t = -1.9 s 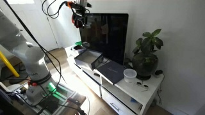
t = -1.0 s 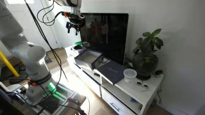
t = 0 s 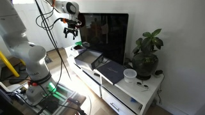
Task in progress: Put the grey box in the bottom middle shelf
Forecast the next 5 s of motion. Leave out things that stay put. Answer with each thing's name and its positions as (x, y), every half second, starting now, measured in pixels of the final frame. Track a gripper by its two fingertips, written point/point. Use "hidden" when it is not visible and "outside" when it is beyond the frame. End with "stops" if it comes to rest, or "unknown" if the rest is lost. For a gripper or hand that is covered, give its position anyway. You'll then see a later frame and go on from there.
gripper: (74, 40)/(67, 38) (75, 43)/(68, 41) (74, 46)/(67, 45) (74, 46)/(67, 45) (76, 48)/(70, 47) (78, 55)/(72, 54) (78, 57)/(72, 57) (79, 57)/(73, 57) (79, 58)/(75, 57) (80, 60)/(75, 59) (78, 60)/(77, 60)

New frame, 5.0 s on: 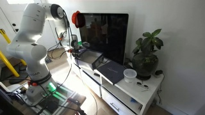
grey open box: (89, 59) (89, 59) (86, 59) (82, 59) (78, 60) (74, 61) (71, 66) (70, 70) (74, 71) (77, 72) (79, 73)
gripper: (78, 60)/(77, 60) (77, 59)/(77, 59) (74, 58)/(73, 58) (69, 57)/(69, 57) (64, 56)/(64, 56) (60, 56)/(60, 56) (57, 59)/(57, 59) (58, 63)/(58, 63) (61, 65)/(61, 65) (65, 66)/(65, 66) (67, 68)/(67, 68)

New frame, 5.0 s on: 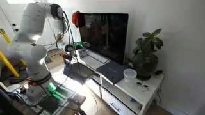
grey open box: (79, 73) (80, 72) (80, 71) (81, 71) (83, 71) (85, 71) (87, 71) stops
gripper: (67, 68)/(67, 68) (68, 69)/(68, 68) (69, 68)/(68, 68) (70, 69)/(70, 69) (73, 68)/(73, 68) (76, 68)/(75, 68) (78, 67)/(77, 67) (79, 67)/(79, 67) (79, 67)/(79, 67) (81, 66)/(80, 66) (82, 66)/(79, 64)

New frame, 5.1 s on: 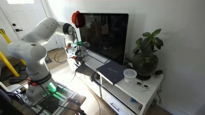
gripper: (82, 66)/(79, 64) (82, 67)/(78, 65) (82, 67)/(77, 66) (82, 67)/(77, 66) (84, 69)/(79, 68) (83, 70)/(78, 69) (82, 72)/(77, 71) (82, 75)/(77, 73) (84, 75)/(78, 74) (85, 75)/(80, 73) (86, 74)/(82, 72)

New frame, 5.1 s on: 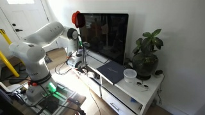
gripper: (87, 73)/(83, 71) (88, 74)/(84, 71) (85, 73)/(81, 70) (86, 73)/(82, 70) (91, 74)/(87, 71) (89, 74)/(85, 71) (87, 73)/(83, 71) (82, 72)/(78, 70) (79, 70)/(73, 69) (79, 72)/(74, 71) (82, 73)/(78, 72)

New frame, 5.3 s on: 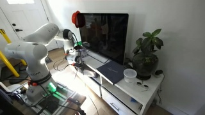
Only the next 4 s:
gripper: (82, 72)/(78, 71) (82, 71)/(79, 69) (82, 71)/(79, 69) (83, 70)/(80, 68) (82, 71)/(79, 69) (83, 73)/(79, 70) (82, 68)/(78, 66) (83, 65)/(79, 64) (82, 64)/(78, 63)

